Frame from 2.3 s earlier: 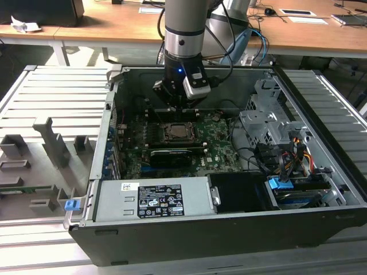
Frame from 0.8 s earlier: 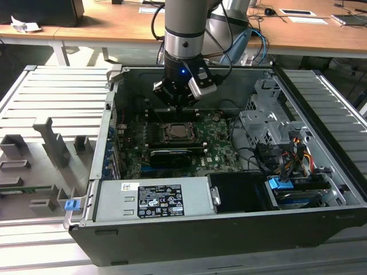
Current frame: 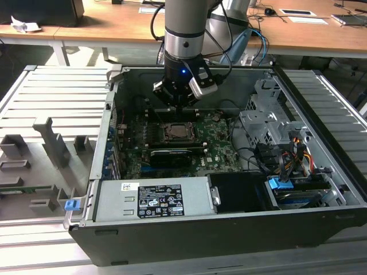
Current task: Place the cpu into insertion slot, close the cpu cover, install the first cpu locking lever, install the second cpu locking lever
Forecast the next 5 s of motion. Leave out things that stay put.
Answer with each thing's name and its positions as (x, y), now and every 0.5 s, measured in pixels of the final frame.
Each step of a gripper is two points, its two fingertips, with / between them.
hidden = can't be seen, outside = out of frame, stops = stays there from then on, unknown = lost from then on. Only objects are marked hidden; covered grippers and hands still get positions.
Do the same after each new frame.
gripper: (178, 118)/(178, 118) (178, 118)/(178, 118) (175, 118)/(175, 118) (172, 118)/(172, 118) (170, 117)/(170, 117) (166, 117)/(165, 117) (161, 117)/(161, 117) (160, 117)/(159, 117) (157, 117)/(157, 117) (153, 117)/(153, 117) (149, 117)/(149, 117)

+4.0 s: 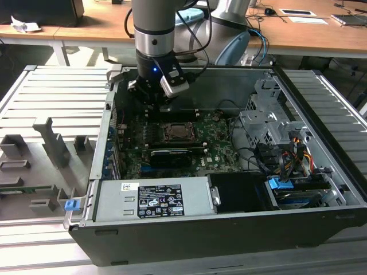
metal cpu locking lever: (156, 113) (156, 113) (156, 113) (156, 113) (157, 113) (162, 114) (167, 115) (172, 117) (176, 117) stops
gripper: (157, 117)/(157, 117) (153, 117)/(153, 117) (149, 117)/(149, 117) (147, 117)/(147, 117) (147, 115)/(147, 115) (146, 114)/(146, 114) (146, 112)/(146, 112) (147, 112)/(147, 112) (148, 112)/(148, 112) (150, 112)/(150, 112) (157, 113)/(156, 113)

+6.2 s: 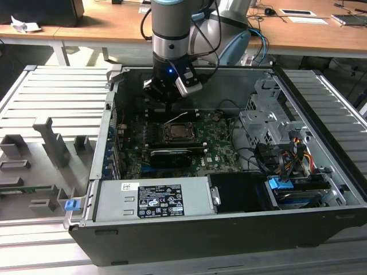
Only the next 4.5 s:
gripper: (167, 114)/(167, 114) (172, 115)/(172, 115) (174, 116)/(174, 116) (175, 116)/(175, 116) (176, 117)/(176, 117) (176, 116)/(176, 116) (179, 116)/(178, 116) (180, 117)/(179, 117) stops

